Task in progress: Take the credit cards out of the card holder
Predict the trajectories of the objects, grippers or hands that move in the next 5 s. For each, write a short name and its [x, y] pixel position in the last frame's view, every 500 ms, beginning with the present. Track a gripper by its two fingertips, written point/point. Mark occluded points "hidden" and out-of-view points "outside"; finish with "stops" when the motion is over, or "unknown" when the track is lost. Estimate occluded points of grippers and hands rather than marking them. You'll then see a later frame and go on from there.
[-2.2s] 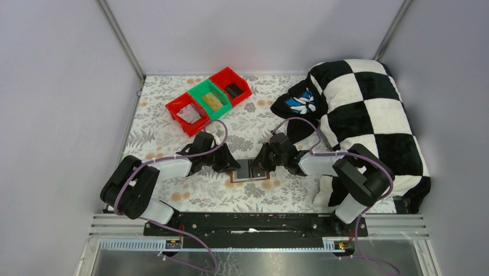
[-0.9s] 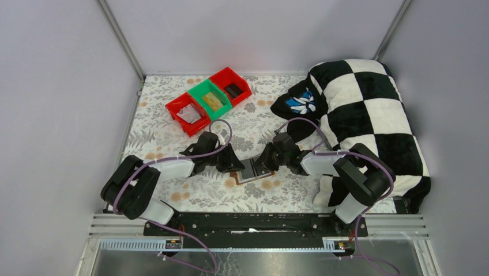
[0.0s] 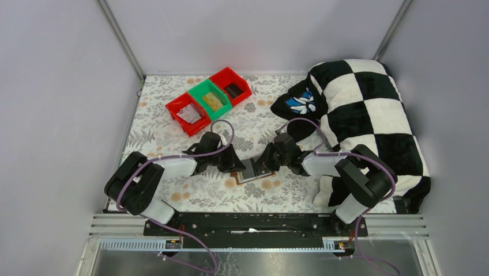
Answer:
brown card holder with cards: [254, 169] [256, 168] [258, 167] [259, 167] [259, 166] [260, 165] [263, 165] [266, 162] stops
robot's left gripper: [242, 169]/[246, 168] [244, 168]/[248, 167] [247, 167]/[250, 166] [248, 167]/[251, 165] [248, 167]/[251, 165] [248, 167]/[252, 165] [250, 166]/[253, 165] [255, 161]/[258, 160] stops
robot's right gripper: [254, 164]/[256, 165] [256, 164]/[259, 165] [257, 163]/[260, 164] [259, 163]/[260, 164] [260, 164]/[260, 164] [263, 165]/[263, 165] [262, 161]/[265, 163] [265, 159]/[267, 160] [265, 160]/[265, 160] [268, 161]/[268, 161] [274, 162]/[274, 162]

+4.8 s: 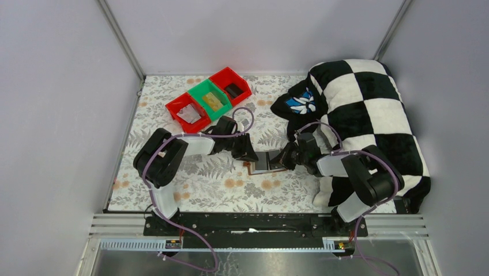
brown card holder with cards: [267, 162] [267, 162] [266, 163] [264, 167] [264, 171] [267, 172] stops
robot's left gripper: [255, 161]/[259, 160] [255, 161]/[259, 160] [254, 162]/[257, 161] [250, 167]/[254, 166] [253, 169]/[256, 168] [256, 171]/[259, 170] [256, 171]/[259, 170] stops
robot's right gripper: [270, 162]/[270, 162] [282, 152]/[287, 155] [282, 157]/[283, 157] [282, 169]/[286, 171] [270, 167]/[273, 169] [266, 169]/[268, 171] [267, 170]/[268, 171] [268, 171]/[268, 171] [271, 171]/[271, 171] stops

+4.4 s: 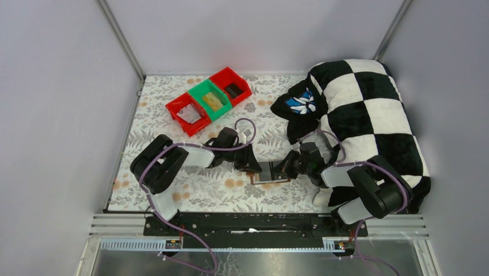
robot's left gripper: [259, 172]/[262, 172] [259, 172]/[262, 172] [260, 172]/[262, 172] [260, 173]/[260, 173] [260, 173]/[260, 173] [261, 173]/[261, 173] [257, 172]/[257, 172] [254, 168]/[256, 168] [257, 167]/[260, 166] [260, 163]/[262, 162] [258, 162]/[263, 161]
robot's right gripper: [272, 171]/[272, 171] [273, 171]/[273, 171] [271, 169]/[274, 171] [270, 169]/[270, 170] [272, 169]/[272, 169] [275, 170]/[275, 170] [281, 162]/[283, 163] [272, 160]/[274, 161] stops

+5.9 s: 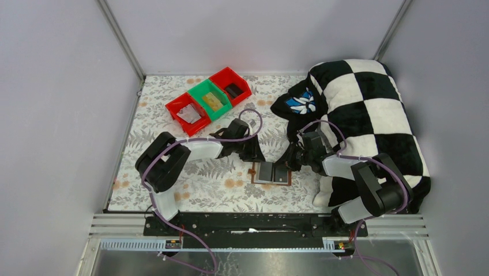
robot's left gripper: [262, 161]/[266, 160] [264, 161]/[268, 161] [263, 162]/[267, 161] [264, 162]/[268, 162] [263, 163]/[267, 162] [262, 164]/[266, 164] [265, 168]/[269, 167] [265, 168]/[269, 168] [265, 171]/[269, 171] stops
robot's right gripper: [274, 164]/[276, 165] [274, 165]/[277, 166] [275, 165]/[277, 166] [275, 165]/[277, 166] [274, 165]/[276, 166] [274, 165]/[276, 166] [274, 166]/[276, 167] [276, 166]/[278, 167] [282, 168]/[284, 169] [291, 169]/[294, 170] [291, 169]/[294, 170]

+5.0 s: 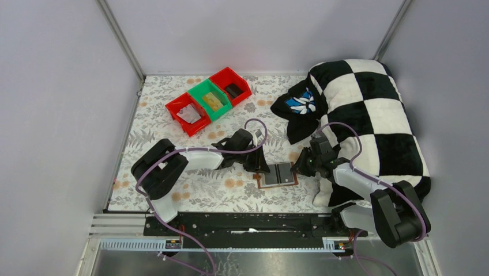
robot's left gripper: [267, 172]/[271, 171] [266, 171]/[269, 171] [264, 171]/[268, 171] [266, 172]/[270, 171] [270, 172]/[273, 172] [271, 172]/[274, 172] [269, 173]/[273, 172] [268, 174]/[272, 173] [264, 176]/[268, 175] [256, 180]/[265, 178] [260, 179]/[266, 178]
robot's right gripper: [291, 169]/[294, 170] [291, 168]/[293, 169] [290, 168]/[293, 169] [290, 168]/[293, 169] [291, 167]/[294, 168] [281, 170]/[285, 171] [281, 169]/[285, 171] [282, 170]/[287, 173] [280, 173]/[285, 176] stops

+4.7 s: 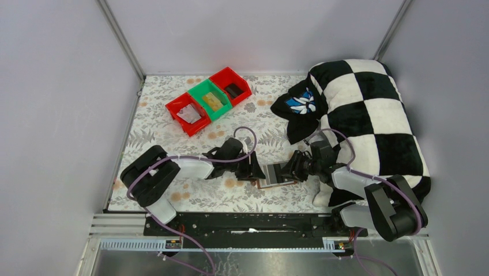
robot's left gripper: [257, 180]/[266, 178] [261, 180]/[264, 179] [260, 176]/[267, 175] [265, 170]/[273, 169] [272, 168]/[279, 166] [273, 171]/[280, 169] [277, 171]/[283, 169] [273, 170]/[282, 168] [259, 181]/[270, 178] [264, 180]/[271, 178] [260, 170]/[260, 170]
robot's right gripper: [278, 173]/[284, 176] [278, 173]/[283, 176] [285, 172]/[291, 175] [292, 165]/[298, 169] [295, 164]/[301, 168] [298, 163]/[304, 167] [297, 162]/[303, 166] [297, 162]/[303, 166] [295, 162]/[305, 167] stops

